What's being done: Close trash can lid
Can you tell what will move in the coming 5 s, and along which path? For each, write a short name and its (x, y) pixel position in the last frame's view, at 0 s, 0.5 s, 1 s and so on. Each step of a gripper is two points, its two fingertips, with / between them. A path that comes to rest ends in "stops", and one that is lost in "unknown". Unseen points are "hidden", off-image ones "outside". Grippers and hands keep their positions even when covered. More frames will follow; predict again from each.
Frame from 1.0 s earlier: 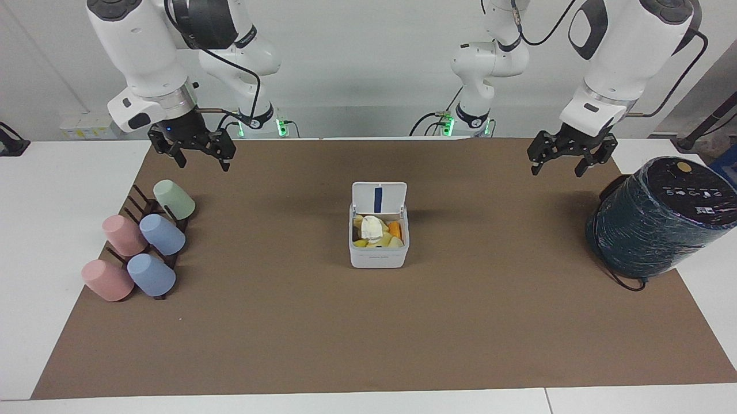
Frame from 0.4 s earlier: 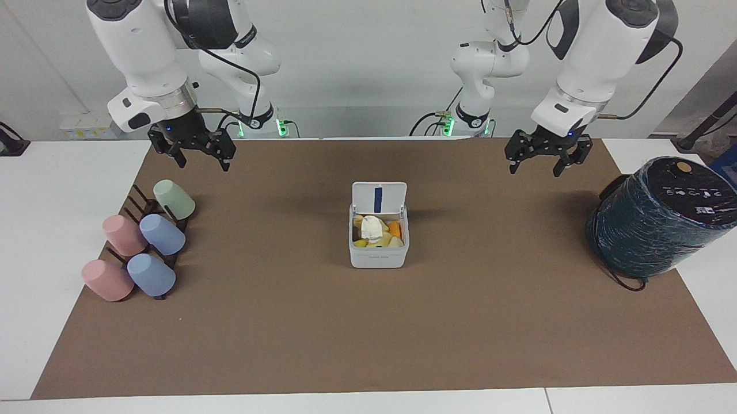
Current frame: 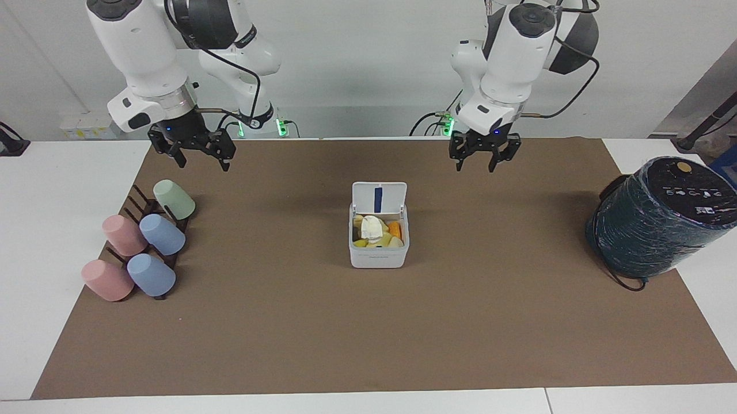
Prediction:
white trash can lid: (379, 198) (379, 198) (379, 198) (379, 204) (379, 213) (378, 222) stops
right gripper: (458, 170)/(491, 171) (416, 169)/(428, 168) (390, 180)/(396, 180) (381, 197)/(386, 197) (380, 214)/(384, 214) (379, 226)/(384, 226) (377, 233)/(382, 233) (376, 236)/(380, 236) (394, 237)/(398, 238) (454, 225)/(459, 226) (515, 202)/(525, 201)

